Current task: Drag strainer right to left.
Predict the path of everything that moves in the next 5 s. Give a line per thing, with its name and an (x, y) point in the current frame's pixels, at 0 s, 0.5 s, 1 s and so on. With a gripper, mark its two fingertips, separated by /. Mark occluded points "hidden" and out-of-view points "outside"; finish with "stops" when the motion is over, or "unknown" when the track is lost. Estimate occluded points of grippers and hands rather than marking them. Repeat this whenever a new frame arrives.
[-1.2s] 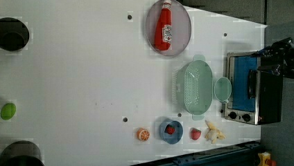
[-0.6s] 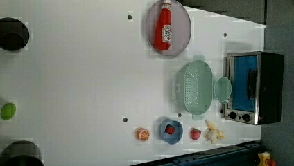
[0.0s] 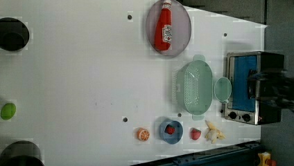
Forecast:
green oval strainer: (194, 88) (194, 88) (194, 88) (192, 89) (190, 88) (183, 86) (169, 88) (157, 88) (147, 87) (135, 86) (126, 86)
black two-finger gripper: (248, 78)/(254, 99) (202, 82)/(210, 100) (192, 74)/(196, 93) (183, 80)/(185, 99) (181, 80)/(182, 99) (173, 78)/(174, 98) (157, 80)/(159, 101) (144, 80)/(147, 102) (131, 77)/(134, 100) (118, 76)/(121, 99) (109, 76)/(113, 99)

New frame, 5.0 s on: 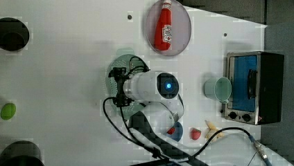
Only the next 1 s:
green oval strainer: (126, 86) (123, 87) (119, 88)
black two-finger gripper: (109, 76)/(113, 99) (104, 78)/(108, 101) (99, 79)/(103, 103)

